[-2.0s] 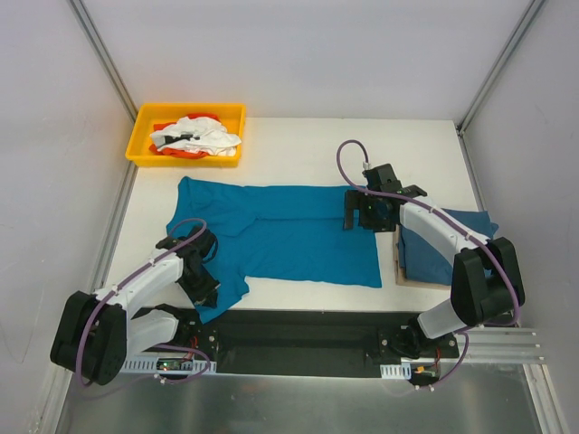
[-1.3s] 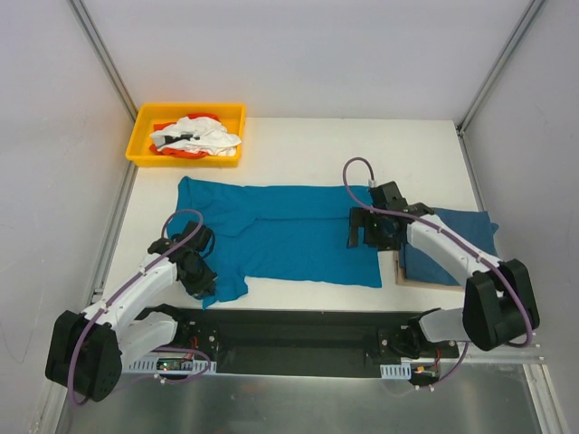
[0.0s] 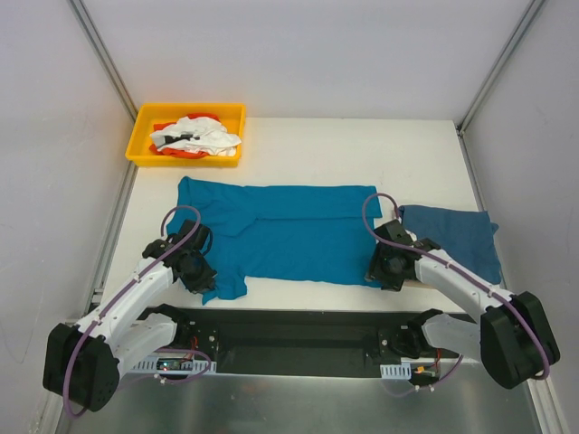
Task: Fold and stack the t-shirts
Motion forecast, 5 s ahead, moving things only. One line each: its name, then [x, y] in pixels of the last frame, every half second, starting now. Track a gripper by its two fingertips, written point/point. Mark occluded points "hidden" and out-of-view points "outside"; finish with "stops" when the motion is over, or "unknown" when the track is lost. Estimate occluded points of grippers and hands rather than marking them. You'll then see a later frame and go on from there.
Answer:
teal t-shirt: [270, 236] [270, 235] [269, 232] [267, 224] [268, 219] [269, 216] [273, 213] stops
robot's left gripper: [212, 287]/[212, 287] [212, 286]/[212, 286] [213, 269]/[214, 269] [209, 247]/[209, 246] [209, 227]/[209, 226] [209, 213]/[210, 213] [217, 193]/[219, 192] [207, 197]/[235, 186] [220, 225]/[246, 211] [232, 208]/[255, 193] [233, 192]/[257, 178]
robot's right gripper: [367, 281]/[381, 287] [376, 284]/[376, 284] [368, 256]/[368, 256] [372, 232]/[372, 232] [374, 219]/[374, 219] [376, 216]/[376, 216] [375, 206]/[376, 206] [364, 200]/[390, 209] [350, 218]/[378, 227] [356, 215]/[385, 223] [358, 211]/[387, 219]

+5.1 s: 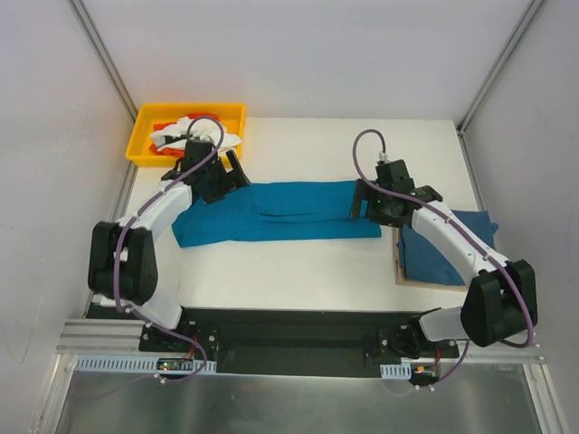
teal t-shirt: [275, 212] [276, 212] [288, 217] [310, 239] [329, 236] [329, 233] [328, 234] [322, 236] [309, 241] [309, 241] [306, 229]
robot's left gripper: [224, 195]/[249, 182] [222, 211]/[248, 199] [234, 210]/[259, 198] [274, 206]/[299, 198] [316, 186]/[336, 178] [294, 181]/[318, 179] [244, 215]/[274, 214] [231, 218]/[262, 216] [226, 218]/[257, 214] [224, 221]/[255, 217] [227, 228]/[256, 221]
robot's right gripper: [351, 216]/[380, 222] [324, 194]/[351, 197] [324, 219]/[349, 223] [317, 278]/[343, 277] [310, 276]/[335, 273] [318, 250]/[346, 245] [318, 246]/[347, 239] [295, 266]/[323, 260] [287, 241]/[315, 235] [295, 229]/[323, 226] [287, 201]/[313, 204]

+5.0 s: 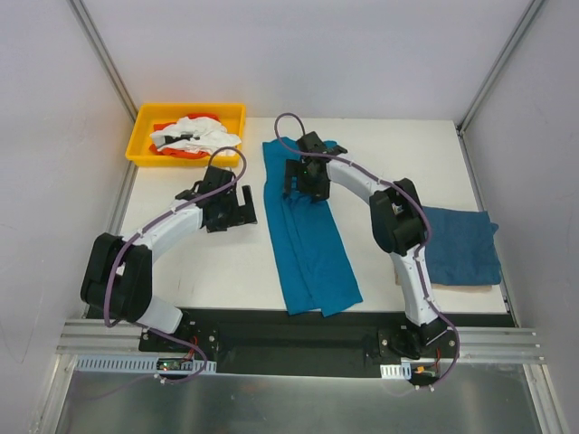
robot's left gripper: [227, 227]/[256, 220] [236, 227]/[263, 219] [266, 288]/[287, 284] [286, 295]/[290, 294] [279, 299]/[282, 299] [248, 296]/[278, 292] [217, 292]/[248, 285] stops
robot's right gripper: [286, 198]/[312, 202] [294, 205]/[321, 205] [319, 232]/[349, 232] [328, 237]/[358, 239] [312, 251]/[341, 245] [281, 239]/[310, 230] [280, 238]/[307, 229] [287, 236]/[314, 227] [289, 239]/[316, 230] [296, 241]/[323, 232] [305, 237]/[334, 229]

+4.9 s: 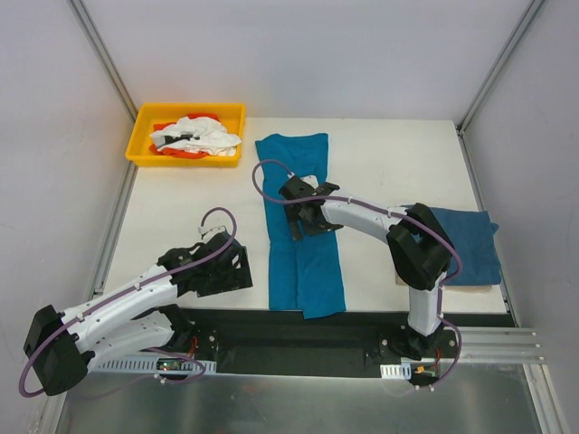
robot's left gripper: [218, 289]/[250, 283] [218, 289]/[250, 282] [217, 288]/[249, 282] [217, 288]/[249, 282] [217, 289]/[249, 283] [219, 289]/[251, 283] [230, 289]/[261, 284] [258, 298]/[279, 294] [276, 303]/[277, 302] stops
robot's right gripper: [304, 237]/[332, 229] [303, 238]/[332, 230] [295, 250]/[322, 240] [310, 254]/[338, 245] [302, 237]/[331, 229] [300, 209]/[327, 203] [299, 215]/[326, 207] [332, 265]/[362, 263] [335, 297]/[358, 297] [335, 305]/[343, 305] [335, 306]/[335, 306]

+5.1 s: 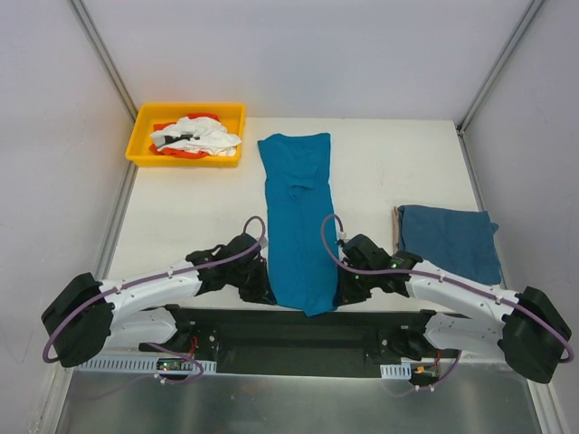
teal t-shirt: [300, 222] [298, 204] [297, 194] [297, 190] [297, 188] [297, 188] [299, 187] stops
robot's left gripper: [276, 302]/[276, 302] [279, 255]/[280, 255] [277, 216]/[277, 215] [273, 195]/[274, 195] [261, 197]/[280, 190] [251, 209]/[276, 199] [244, 235]/[269, 224] [243, 238]/[268, 227] [259, 241]/[281, 233] [270, 238]/[279, 234] [278, 239]/[280, 238]
robot's right gripper: [334, 304]/[334, 304] [325, 250]/[325, 250] [325, 201]/[325, 201] [322, 185]/[322, 185] [320, 186]/[326, 186] [310, 195]/[336, 197] [295, 189]/[319, 192] [303, 187]/[327, 190] [332, 202]/[360, 204] [336, 228]/[364, 233] [339, 232]/[354, 236]

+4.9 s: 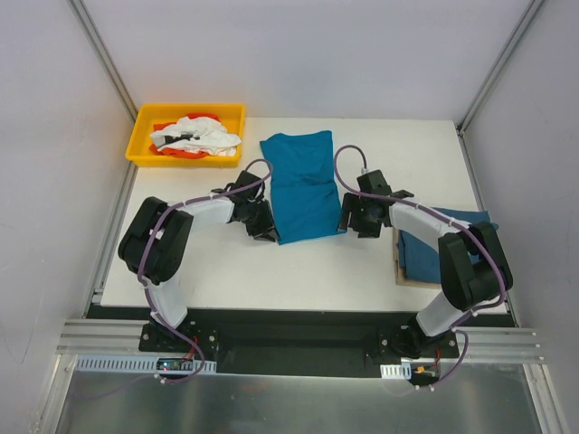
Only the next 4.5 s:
teal t-shirt: [303, 186] [303, 187] [307, 208] [310, 240] [309, 238] [311, 229] [314, 224] [312, 214] stops
robot's left gripper: [276, 239]/[280, 237] [279, 238]/[280, 238] [272, 256]/[273, 256] [264, 286]/[265, 286] [266, 265]/[267, 265] [269, 221]/[270, 220] [275, 194]/[276, 194] [275, 179]/[275, 179] [267, 181]/[281, 174] [279, 197]/[302, 189]
robot's right gripper: [338, 230]/[358, 235] [341, 233]/[342, 233] [334, 263]/[334, 263] [334, 296]/[334, 296] [339, 274]/[339, 274] [347, 233]/[347, 233] [350, 210]/[350, 210] [343, 186]/[343, 186] [327, 179]/[349, 189] [326, 188]/[348, 198]

